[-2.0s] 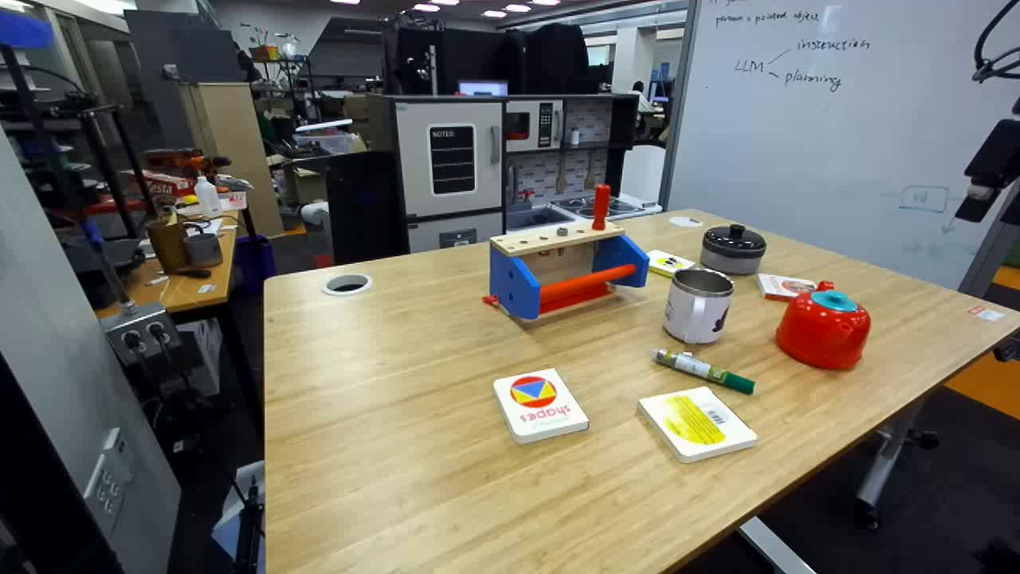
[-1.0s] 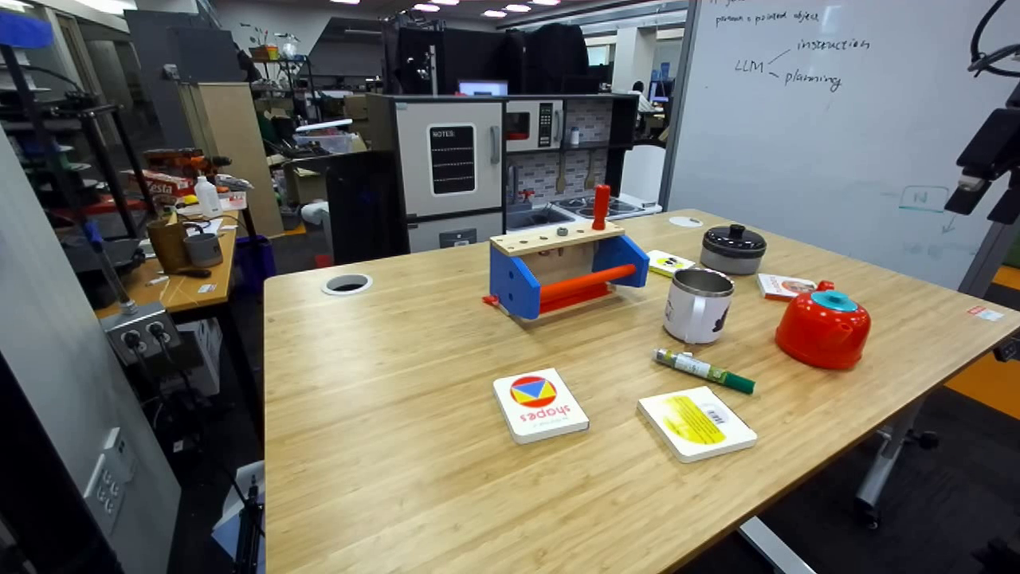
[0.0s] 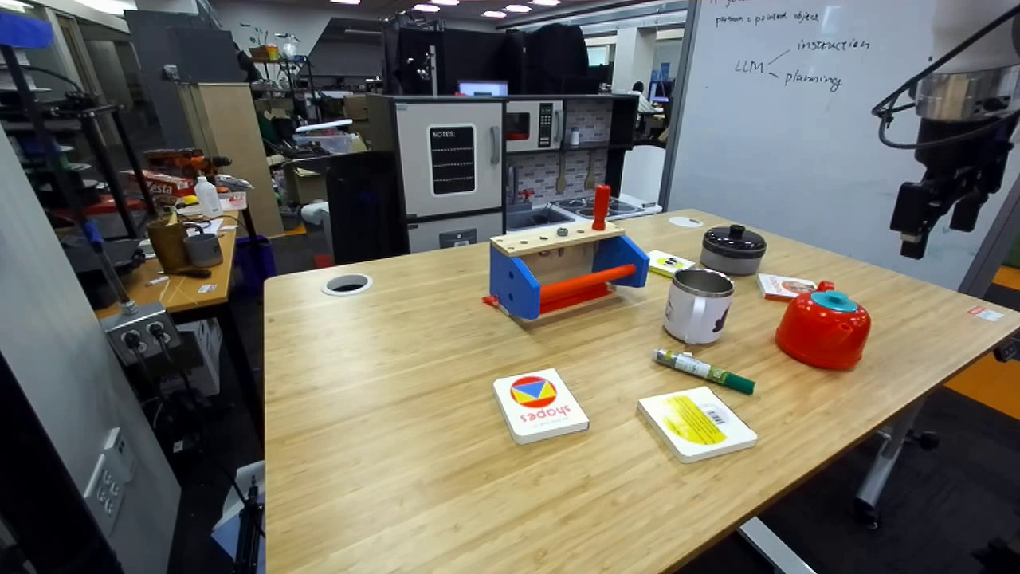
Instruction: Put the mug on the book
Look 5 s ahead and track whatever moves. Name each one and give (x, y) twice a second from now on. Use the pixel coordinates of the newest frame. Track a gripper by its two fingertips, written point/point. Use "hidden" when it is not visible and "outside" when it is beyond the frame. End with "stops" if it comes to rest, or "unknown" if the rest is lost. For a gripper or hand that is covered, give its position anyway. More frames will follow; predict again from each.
gripper: (957, 228)/(914, 254) (926, 216)/(890, 248) (920, 212)/(891, 254) (900, 217)/(871, 260) (882, 246)/(850, 276) (856, 259)/(822, 279) (842, 257)/(812, 274) (866, 241)/(838, 260) (883, 275)/(858, 297) (894, 276)/(869, 297) (894, 277)/(869, 297)

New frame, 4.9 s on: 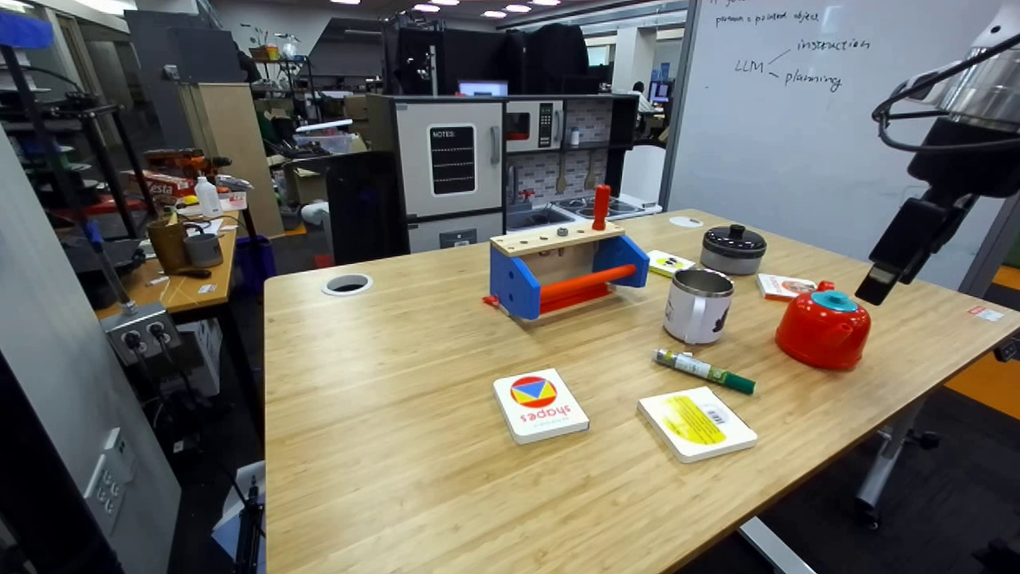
gripper: (894, 277)/(869, 297) (894, 277)/(869, 297) (894, 276)/(868, 296) (829, 209)/(807, 238) (740, 198)/(714, 223) (705, 237)/(679, 262) (705, 242)/(680, 267) (705, 244)/(679, 269) (723, 240)/(694, 267) (724, 238)/(684, 263) (737, 262)/(688, 285)

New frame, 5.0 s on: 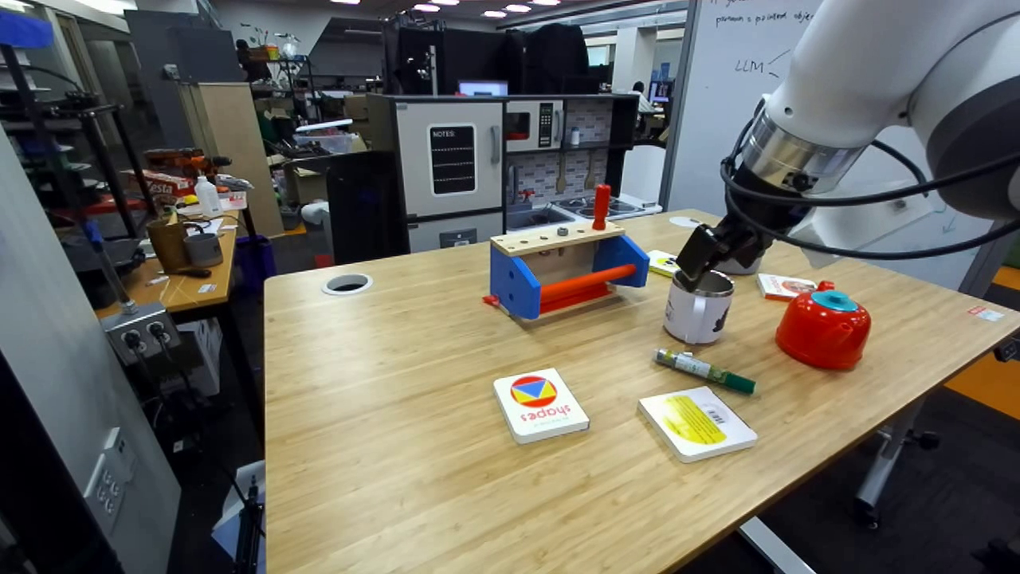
gripper: (737, 262)/(688, 285) (710, 287)/(662, 310) (720, 293)/(671, 316) (718, 297)/(666, 320) (719, 298)/(666, 320) (734, 297)/(676, 318) (748, 296)/(685, 317) (747, 300)/(684, 321) (742, 306)/(680, 328) (718, 292)/(660, 312) (714, 301)/(657, 321)

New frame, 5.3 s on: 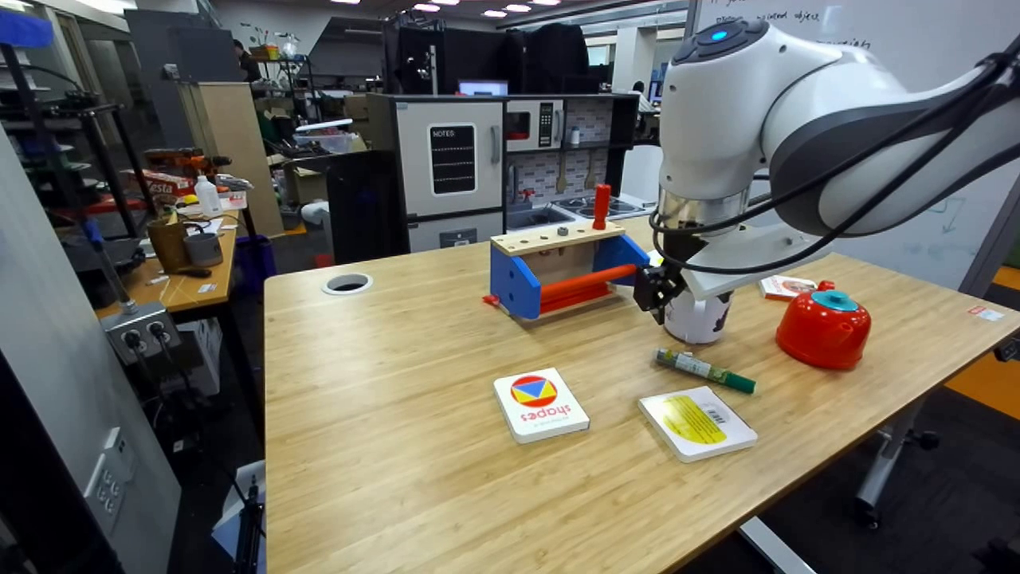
gripper: (717, 297)/(660, 318) (729, 272)/(679, 304) (725, 272)/(676, 305) (724, 275)/(675, 309) (721, 272)/(670, 305) (736, 250)/(684, 284) (755, 236)/(697, 268) (768, 242)/(706, 270) (762, 240)/(700, 269) (765, 235)/(703, 264) (751, 200)/(698, 232)

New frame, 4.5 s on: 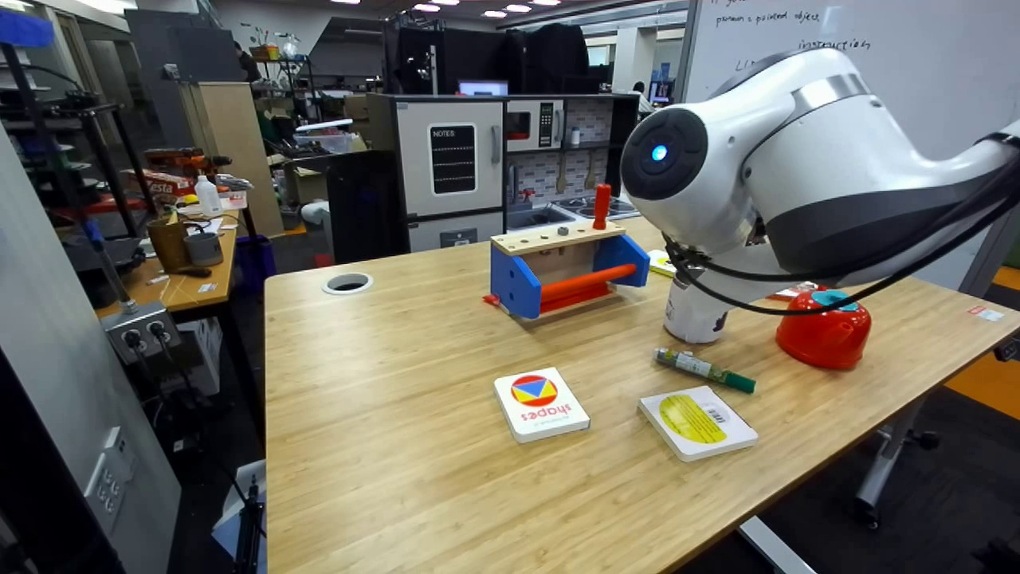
gripper: (766, 232)/(705, 261) (748, 199)/(695, 232) (699, 189)/(648, 224) (701, 190)/(650, 226) (702, 213)/(650, 249) (712, 249)/(658, 285) (726, 279)/(669, 312) (739, 293)/(681, 321) (718, 303)/(662, 329) stops

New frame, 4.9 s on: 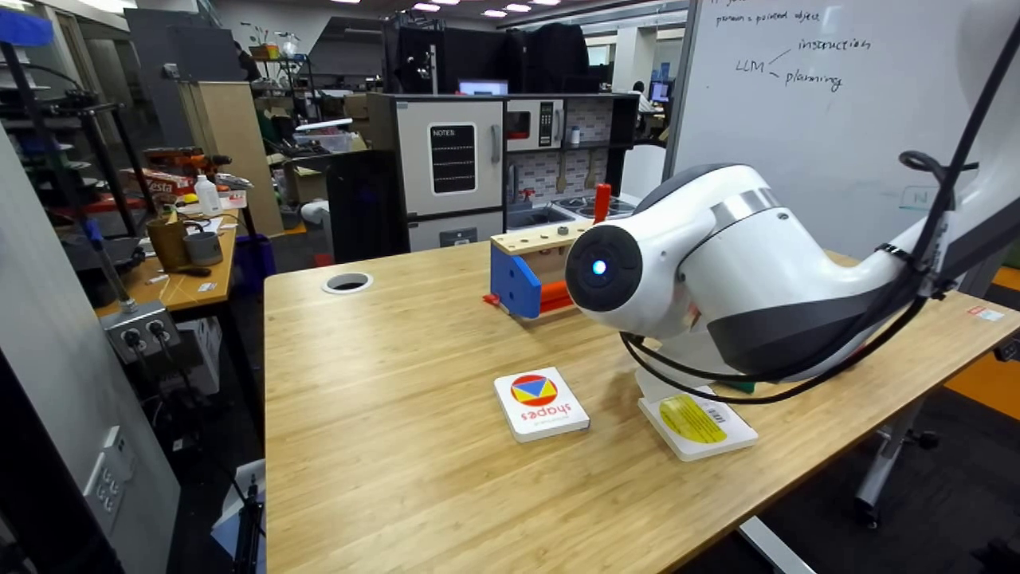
white metal mug: hidden hidden hidden hidden hidden hidden hidden hidden hidden (620, 232) (579, 234)
gripper: (713, 305)/(657, 331) (714, 304)/(660, 329) (702, 308)/(672, 322) (688, 311)/(679, 315) (688, 310)/(678, 314) (683, 299)/(673, 303) (674, 280)/(663, 285) (665, 263)/(654, 270) (669, 265)/(659, 273) (652, 248)/(644, 256) (617, 245)/(610, 255)

